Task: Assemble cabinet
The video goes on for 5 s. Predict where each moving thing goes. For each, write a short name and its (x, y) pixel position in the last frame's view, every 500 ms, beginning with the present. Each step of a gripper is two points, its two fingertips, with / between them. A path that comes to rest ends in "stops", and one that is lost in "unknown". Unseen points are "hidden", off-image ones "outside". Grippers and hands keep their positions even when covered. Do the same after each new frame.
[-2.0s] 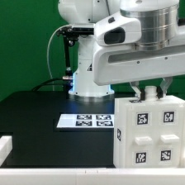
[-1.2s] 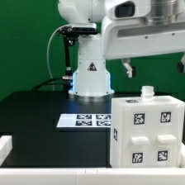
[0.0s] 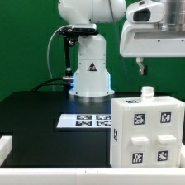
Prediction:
white cabinet top block: hidden hidden hidden hidden hidden hidden hidden hidden (151, 97) (136, 93) (127, 83)
gripper: (148, 75)/outside (154, 98)/outside (159, 106)/outside (161, 107)/outside (160, 115)/outside (158, 123)/outside (157, 128)/outside (162, 127)/(183, 126) (148, 105)/(170, 103) (121, 97)/(144, 94) (109, 92)/(133, 88)

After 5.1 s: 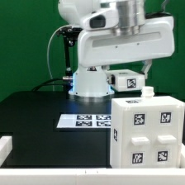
white cabinet top block: (126, 80) (132, 74) (139, 67) (145, 60) (149, 67) (154, 75) (151, 82) (151, 85) (150, 88) stops
gripper: (111, 87)/(136, 83) (120, 79)/(145, 76) (125, 59)/(154, 55) (133, 62)/(164, 57) (138, 63)/(170, 58) (142, 77)/(173, 73) (138, 86)/(168, 81) (139, 90)/(169, 85) (139, 91)/(169, 86) (130, 87)/(172, 80) (129, 94)/(170, 87)

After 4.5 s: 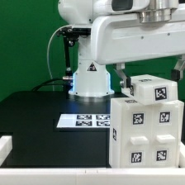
white cabinet body: (146, 133) (146, 133) (147, 133) (148, 133) (152, 132) (152, 131) (153, 131) (154, 130) (151, 132) (149, 132) (149, 132)
white cabinet top block: (150, 89) (150, 89) (151, 88) (152, 88) (154, 88) (153, 88) (155, 87) (156, 86) (152, 88) (149, 89) (149, 89)
white cabinet door with handle: (163, 136) (164, 136) (164, 136) (166, 136) (169, 136) (169, 136) (170, 136) (170, 135) (167, 136) (165, 136) (165, 136)
gripper: (130, 87)/(172, 80) (129, 94)/(170, 87) (135, 93)/(164, 89) (135, 93)/(165, 90) (139, 91)/(171, 90) (141, 89)/(167, 92) (151, 86)/(167, 90) (153, 85)/(156, 92) (153, 84)/(159, 93) (150, 74)/(176, 78) (139, 75)/(183, 73)

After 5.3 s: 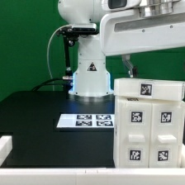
white cabinet body: (149, 132) (149, 132) (149, 132) (148, 132) (148, 133) (150, 132) (152, 131) (155, 130) (155, 130) (152, 132) (149, 133)
white cabinet top block: (149, 89) (149, 89) (149, 89) (149, 89) (150, 90) (152, 90) (154, 89) (158, 88) (159, 88) (155, 90) (151, 92)
white cabinet door with handle: (165, 136) (165, 136) (165, 136) (165, 137) (164, 137) (166, 137) (170, 136) (174, 137) (179, 140) (175, 140) (172, 139)
gripper: (139, 76)/(183, 71) (142, 77)/(177, 70) (149, 80)/(168, 73) (147, 95)/(157, 85) (146, 93)/(159, 87) (141, 92)/(170, 89) (140, 91)/(171, 90) (147, 87)/(175, 87) (151, 87)/(169, 88) (151, 88)/(168, 90) (146, 81)/(181, 80)

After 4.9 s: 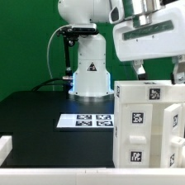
gripper: (145, 83)/(176, 83) (147, 80)/outside (145, 78)/outside (153, 79)/(174, 75) (159, 82)/(167, 76) (154, 95)/(150, 87) (151, 95)/(152, 88) (142, 94)/(160, 90) (139, 93)/(167, 90) (137, 91)/(168, 91) (137, 91)/(166, 92)

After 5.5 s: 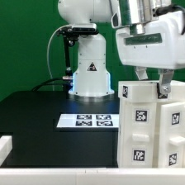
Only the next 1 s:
gripper: (148, 89)/(162, 92) (153, 89)/(159, 94) (153, 84)/(163, 89)

